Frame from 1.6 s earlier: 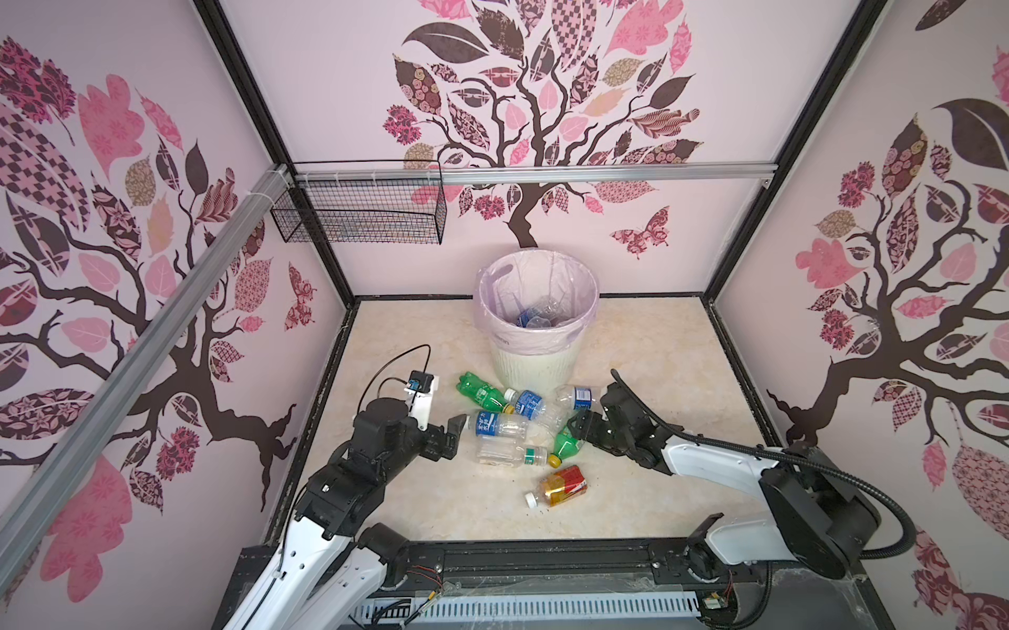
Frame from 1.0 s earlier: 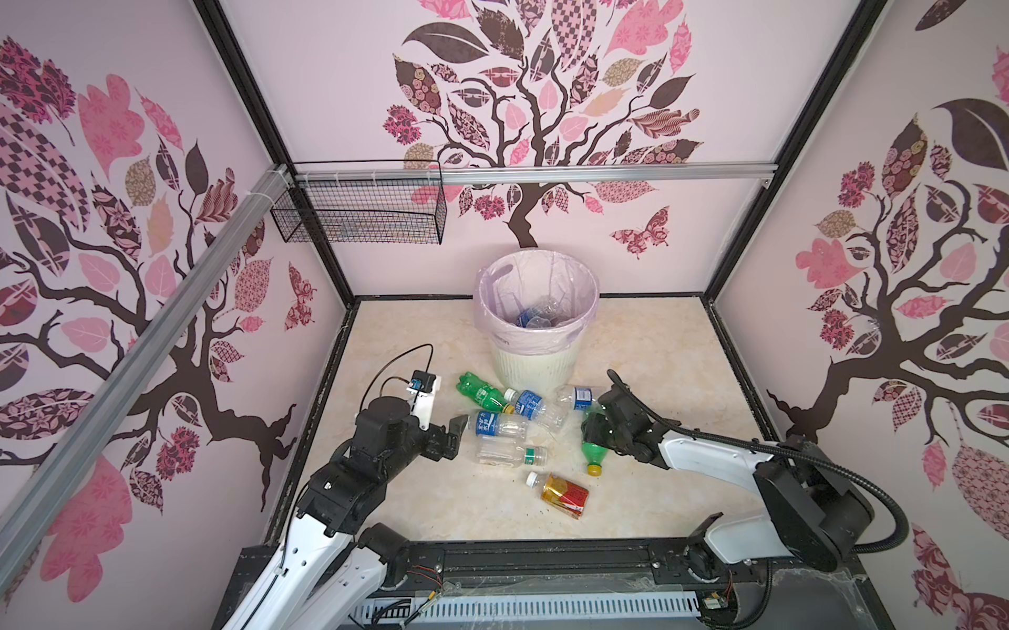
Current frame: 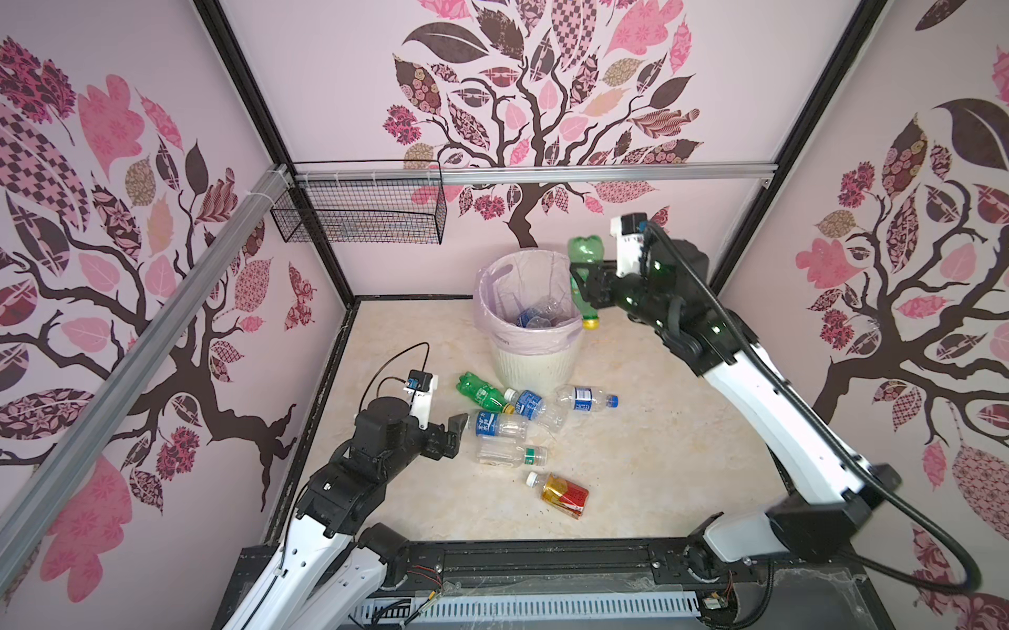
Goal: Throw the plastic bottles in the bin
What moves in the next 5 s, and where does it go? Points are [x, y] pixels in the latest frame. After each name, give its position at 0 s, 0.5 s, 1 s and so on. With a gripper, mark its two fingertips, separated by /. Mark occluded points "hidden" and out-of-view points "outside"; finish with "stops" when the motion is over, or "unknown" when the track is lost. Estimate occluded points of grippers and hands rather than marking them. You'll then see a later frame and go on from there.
blue-label bottle with blue cap: [585, 398] [585, 398] [585, 398] [585, 398] [585, 406] [596, 406] [601, 406] [606, 403] [631, 357] [589, 268] [534, 318]
robot's left gripper: [426, 405]/[467, 417] [423, 409]/[464, 421] [428, 408]/[468, 421] [427, 406]/[467, 420] [427, 407]/[467, 420] [429, 406]/[469, 420] [429, 407]/[469, 421] [431, 407]/[470, 421] [433, 407]/[471, 421] [440, 413]/[476, 431] [455, 416]/[485, 442]
robot's right gripper: [572, 266]/[592, 264] [540, 278]/[576, 270] [595, 361]/[624, 351] [575, 394]/[598, 385] [577, 413]/[598, 409] [576, 413]/[604, 410] [574, 394]/[599, 398] [594, 398]/[612, 401] [625, 346]/[642, 345] [571, 249]/[592, 251] [576, 296]/[607, 295]

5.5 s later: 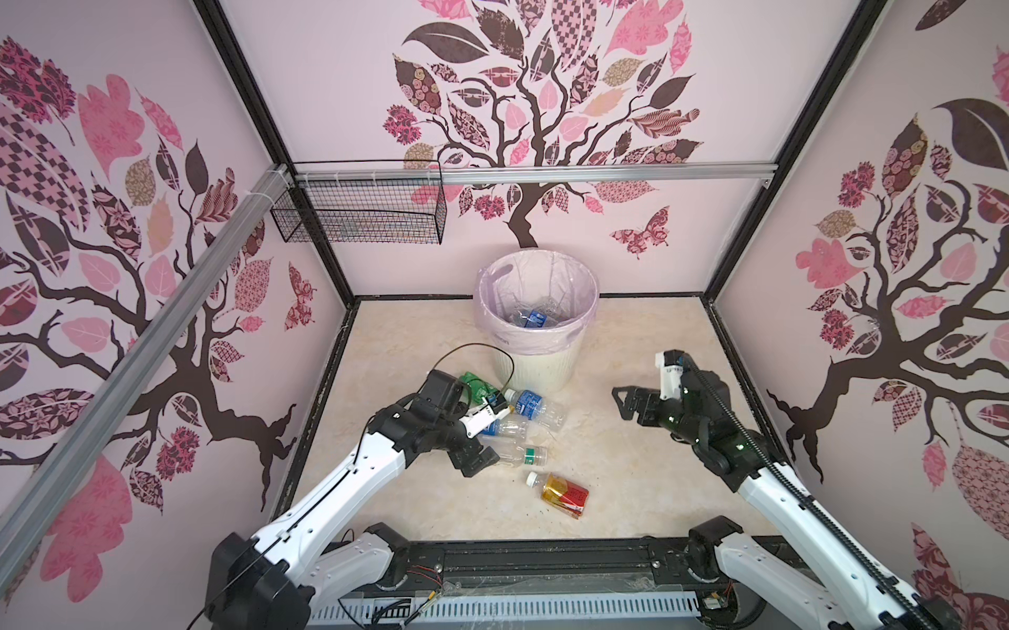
clear bottle with green band: [511, 454] [511, 454] [511, 454] [511, 454] [512, 452] [492, 415] [507, 328] [533, 269] [534, 289] [534, 298] [534, 298]
robot's left gripper: [479, 427]/[497, 460] [492, 436]/[503, 470] [496, 434]/[506, 466] [499, 441]/[506, 469] [501, 447]/[505, 469] [485, 418]/[497, 440] [479, 359]/[499, 374] [496, 274]/[532, 287] [403, 353]/[446, 361] [397, 397]/[438, 401] [399, 395]/[439, 399]
robot's right gripper: [613, 391]/[646, 394] [612, 410]/[642, 418] [611, 407]/[641, 415] [609, 407]/[638, 416] [608, 407]/[638, 415] [608, 412]/[639, 419] [609, 418]/[641, 424] [610, 417]/[642, 422] [569, 444]/[597, 431] [551, 505]/[575, 480] [551, 498]/[571, 481]

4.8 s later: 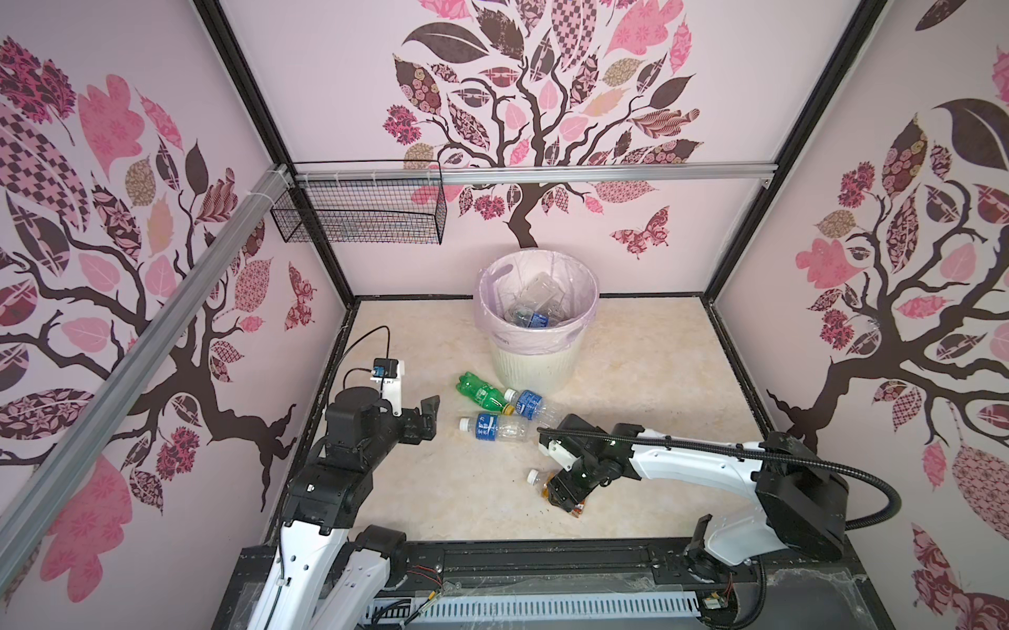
orange bottle with red label: [558, 493] [562, 476] [593, 415] [578, 287] [535, 301] [523, 320] stops
blue-label bottle with white cap: [495, 427] [495, 427] [495, 427] [495, 427] [495, 427] [495, 427] [498, 428] [501, 432] [507, 444] [504, 441] [482, 415]
robot's left gripper: [398, 395]/[439, 399] [400, 396]/[440, 399] [403, 398]/[443, 402] [410, 397]/[449, 404] [425, 397]/[460, 409] [465, 405]/[488, 430] [481, 413]/[496, 440] [492, 418]/[504, 446] [499, 432]/[508, 459] [503, 433]/[510, 455] [480, 401]/[497, 422]
robot's right gripper: [551, 503]/[572, 482] [555, 489]/[572, 476] [576, 420]/[595, 410] [592, 270]/[615, 268] [550, 302]/[586, 292] [608, 375]/[649, 371] [605, 400]/[644, 400] stops

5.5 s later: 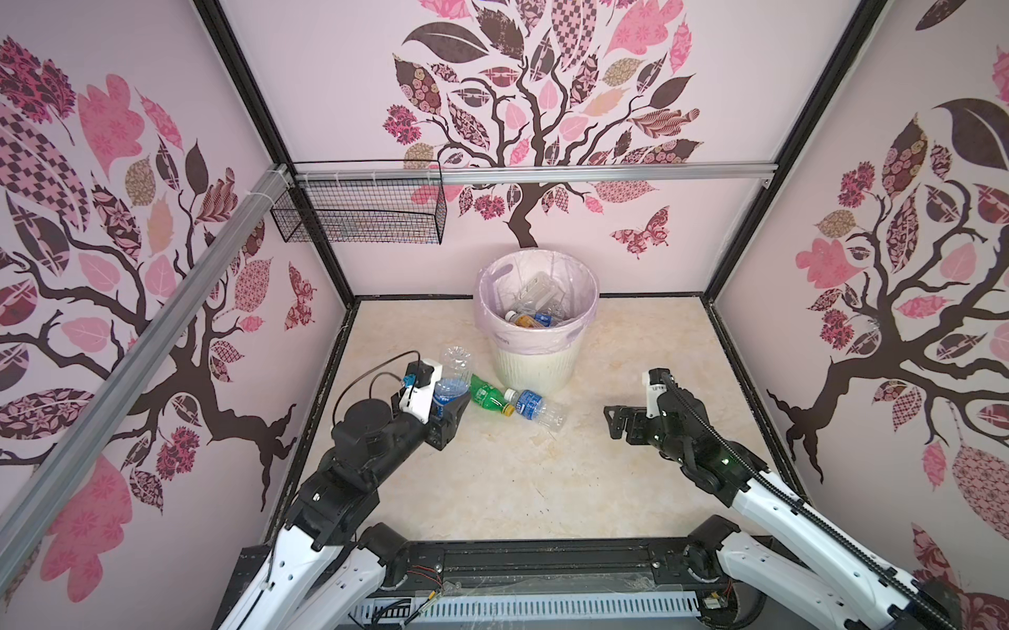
blue-label bottle with white cap: [451, 384] [536, 287] [546, 306] stops
blue-label bottle with white cap: [536, 408] [536, 408] [536, 408] [536, 408] [542, 412] [556, 423] [566, 427] [577, 413] [613, 335] [522, 291] [508, 295]
robot's left gripper: [447, 381]/[471, 395] [509, 249]/[542, 263] [417, 326]/[463, 338] [398, 392]/[444, 400] [397, 393]/[442, 401] [401, 392]/[445, 400] [408, 390]/[452, 398] [412, 391]/[455, 398] [416, 390]/[457, 394] [410, 394]/[452, 389] [428, 388]/[463, 376]
robot's right gripper: [605, 409]/[642, 410] [602, 417]/[637, 416] [563, 418]/[591, 409] [536, 414]/[560, 403] [533, 419]/[554, 410] [560, 438]/[581, 432] [554, 436]/[579, 429] [568, 424]/[588, 419] [595, 345]/[618, 339] [540, 281]/[574, 273] [614, 326]/[657, 315]

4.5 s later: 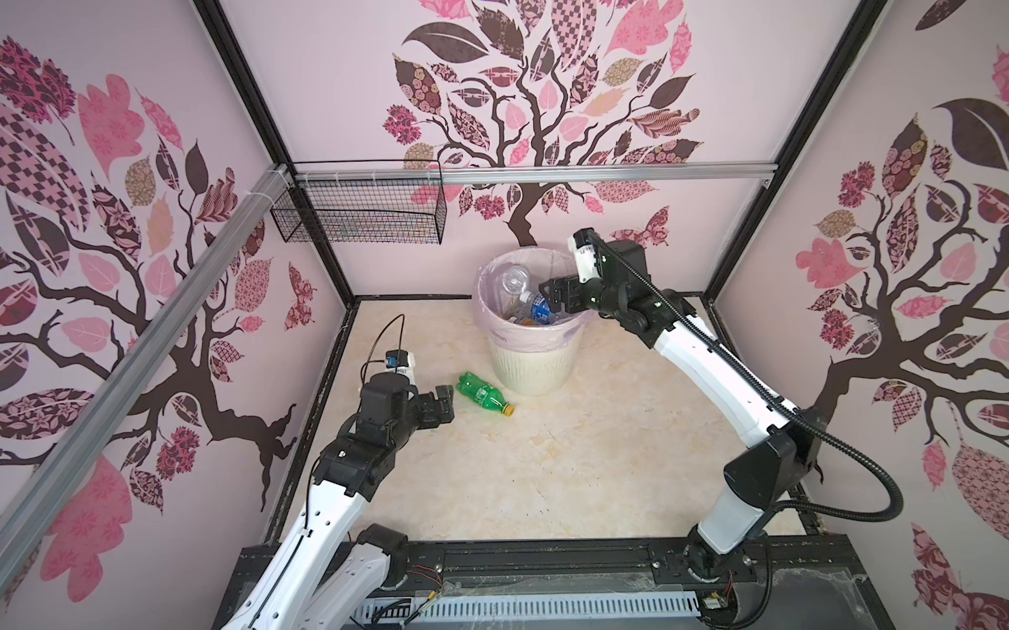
green bottle with yellow cap: [484, 394] [484, 394] [484, 394] [484, 395] [467, 404] [445, 398] [456, 343] [538, 265] [572, 293] stops
robot's left gripper: [410, 394]/[452, 389] [430, 389]/[465, 377] [454, 391]/[484, 374] [463, 401]/[490, 383] [461, 406]/[480, 394] [430, 389]/[451, 380] [437, 346]/[458, 346] [520, 245]/[551, 247] [416, 326]/[457, 326] [386, 382]/[425, 378] [387, 383]/[424, 378]
robot's right gripper: [541, 286]/[576, 278] [618, 331]/[661, 320] [618, 384]/[659, 379] [618, 384]/[659, 379] [618, 387]/[658, 383] [614, 400]/[653, 398] [619, 401]/[656, 401] [621, 400]/[658, 401] [622, 378]/[664, 378] [662, 394]/[702, 404] [646, 374]/[685, 379]

